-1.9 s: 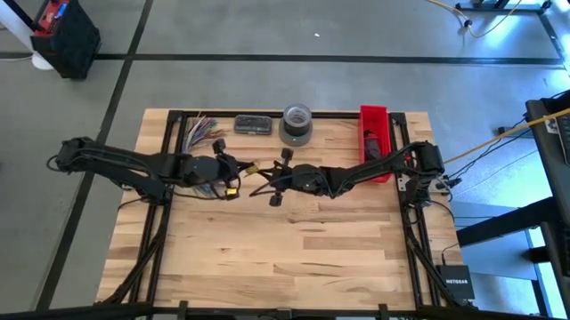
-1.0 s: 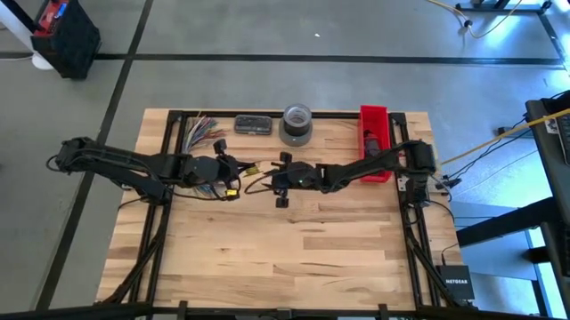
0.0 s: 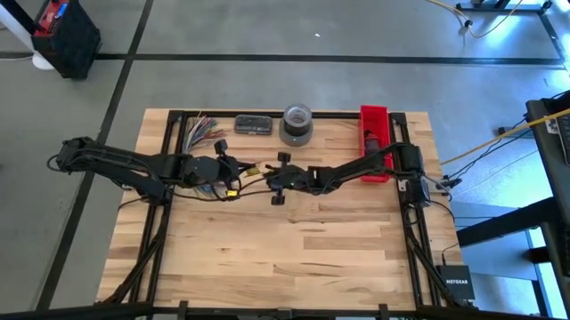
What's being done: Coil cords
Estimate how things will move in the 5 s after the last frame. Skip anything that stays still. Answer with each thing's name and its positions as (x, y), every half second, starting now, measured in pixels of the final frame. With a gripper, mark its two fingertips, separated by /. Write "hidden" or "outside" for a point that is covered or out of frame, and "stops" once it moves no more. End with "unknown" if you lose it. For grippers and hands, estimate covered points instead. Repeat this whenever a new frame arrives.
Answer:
yellow cord: (253, 170) (252, 168) (254, 166) (263, 166) (265, 167) (258, 168) (261, 171) stops
robot's left gripper: (251, 165)/(251, 165) (248, 166)/(248, 166) (250, 161)/(250, 161) (264, 163)/(264, 163) (266, 160)/(266, 160) (253, 163)/(253, 163) (261, 164)/(261, 164) (257, 166)/(257, 166) stops
robot's right gripper: (262, 175)/(262, 174) (278, 160)/(278, 160) (274, 171)/(274, 170) (265, 175)/(265, 175) (253, 181)/(253, 181) (255, 178)/(255, 178) (251, 184)/(251, 184) (264, 168)/(265, 167) (267, 175)/(270, 168) (268, 187)/(268, 176) (275, 178)/(275, 176)

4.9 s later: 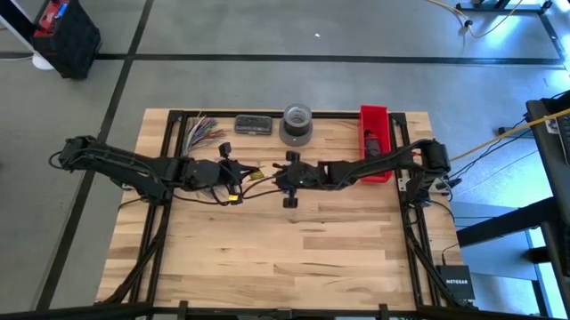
yellow cord: (257, 174) (259, 171) (260, 169) (262, 168) (266, 169) (269, 170) (269, 170) (269, 170) (267, 172) stops
robot's left gripper: (256, 168)/(256, 168) (253, 170)/(253, 170) (253, 165)/(253, 165) (263, 160)/(263, 160) (266, 160)/(266, 160) (269, 164)/(269, 164) (270, 164)/(270, 164) (271, 168)/(271, 168) (270, 169)/(270, 169) stops
robot's right gripper: (272, 182)/(273, 175) (279, 170)/(279, 169) (277, 167)/(277, 166) (259, 177)/(259, 177) (255, 177)/(255, 177) (257, 183)/(257, 182) (264, 178)/(264, 177) (263, 183)/(263, 182) (273, 180)/(274, 174) (292, 192)/(293, 182) (273, 196)/(275, 187)

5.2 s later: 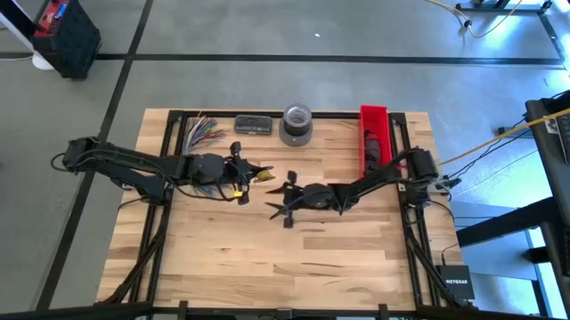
yellow cord: (264, 175) (264, 177) (258, 179) (251, 180) (252, 177) (261, 173) stops
robot's left gripper: (266, 170)/(266, 170) (267, 171)/(267, 171) (265, 179)/(265, 179) (252, 175)/(252, 175) (249, 169)/(249, 169) (260, 170)/(260, 170) (269, 166)/(269, 166) (265, 165)/(265, 165) stops
robot's right gripper: (266, 202)/(267, 193) (253, 205)/(254, 198) (262, 190)/(262, 190) (276, 179)/(276, 179) (274, 181)/(274, 181) (261, 187)/(261, 187) (252, 187)/(253, 187) (263, 179)/(263, 179) (276, 179)/(278, 174) (260, 194)/(263, 185) (254, 192)/(256, 185)

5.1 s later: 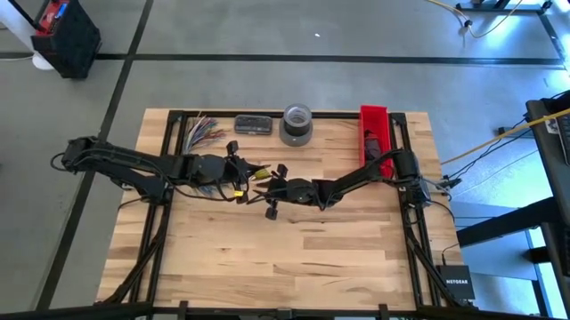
robot's left gripper: (263, 168)/(263, 168) (262, 169)/(262, 169) (252, 170)/(252, 170) (249, 165)/(249, 165) (266, 169)/(266, 169) (270, 169)/(270, 169) (271, 167)/(271, 167) (270, 167)/(270, 167) (270, 171)/(270, 171) (271, 169)/(271, 169) (269, 173)/(269, 173)
robot's right gripper: (253, 190)/(255, 185) (256, 185)/(257, 185) (273, 175)/(273, 175) (269, 177)/(269, 177) (259, 180)/(259, 180) (258, 187)/(258, 187) (256, 182)/(256, 182) (258, 185)/(258, 184) (259, 183)/(259, 183) (262, 182)/(262, 182) (275, 181)/(275, 180)

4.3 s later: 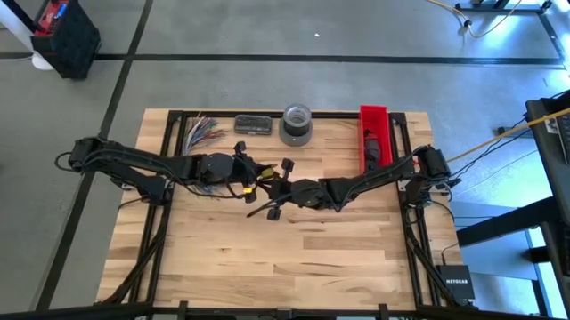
yellow cord: (268, 172) (267, 175) (266, 178) (266, 180) (266, 180) (266, 180) (266, 180) (266, 180) (263, 180) stops
robot's left gripper: (271, 170)/(271, 170) (270, 170)/(270, 170) (268, 176)/(268, 176) (267, 176)/(267, 176) (269, 174)/(269, 174) (269, 174)/(269, 174) (269, 175)/(269, 175) (269, 175)/(269, 175) (269, 174)/(269, 174) (266, 174)/(266, 174) (254, 173)/(254, 173)
robot's right gripper: (256, 182)/(256, 182) (269, 178)/(269, 178) (282, 176)/(283, 172) (276, 194)/(278, 185) (258, 189)/(261, 180) (251, 193)/(253, 183) (267, 199)/(267, 190) (259, 202)/(260, 193) (256, 198)/(258, 189) (262, 188)/(262, 187) (278, 174)/(279, 174)

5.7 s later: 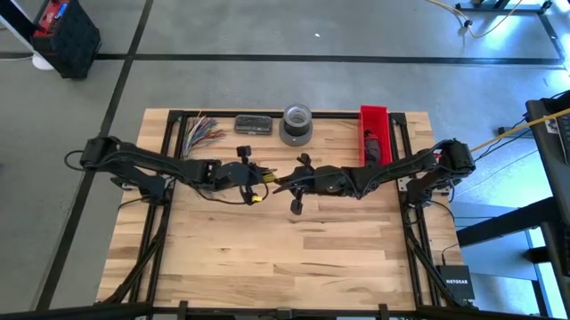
yellow cord: (269, 177) (272, 176) (276, 175) (276, 176) (274, 180) (271, 185) (270, 187) (270, 189) (270, 193) (269, 198) (269, 201)
robot's left gripper: (268, 169)/(268, 169) (279, 168)/(279, 168) (280, 171)/(280, 171) (276, 174)/(276, 174) (274, 179)/(274, 179) (273, 180)/(273, 180) (272, 180)/(272, 180) (272, 182)/(272, 182) (271, 189)/(271, 189) (271, 189)/(271, 189) (267, 183)/(267, 187)
robot's right gripper: (275, 182)/(275, 181) (267, 185)/(267, 184) (265, 185)/(265, 184) (270, 184)/(270, 183) (279, 179)/(279, 179) (280, 182)/(280, 180) (295, 186)/(297, 179) (288, 192)/(288, 185) (279, 198)/(279, 190) (273, 199)/(273, 194) (277, 190)/(277, 190)

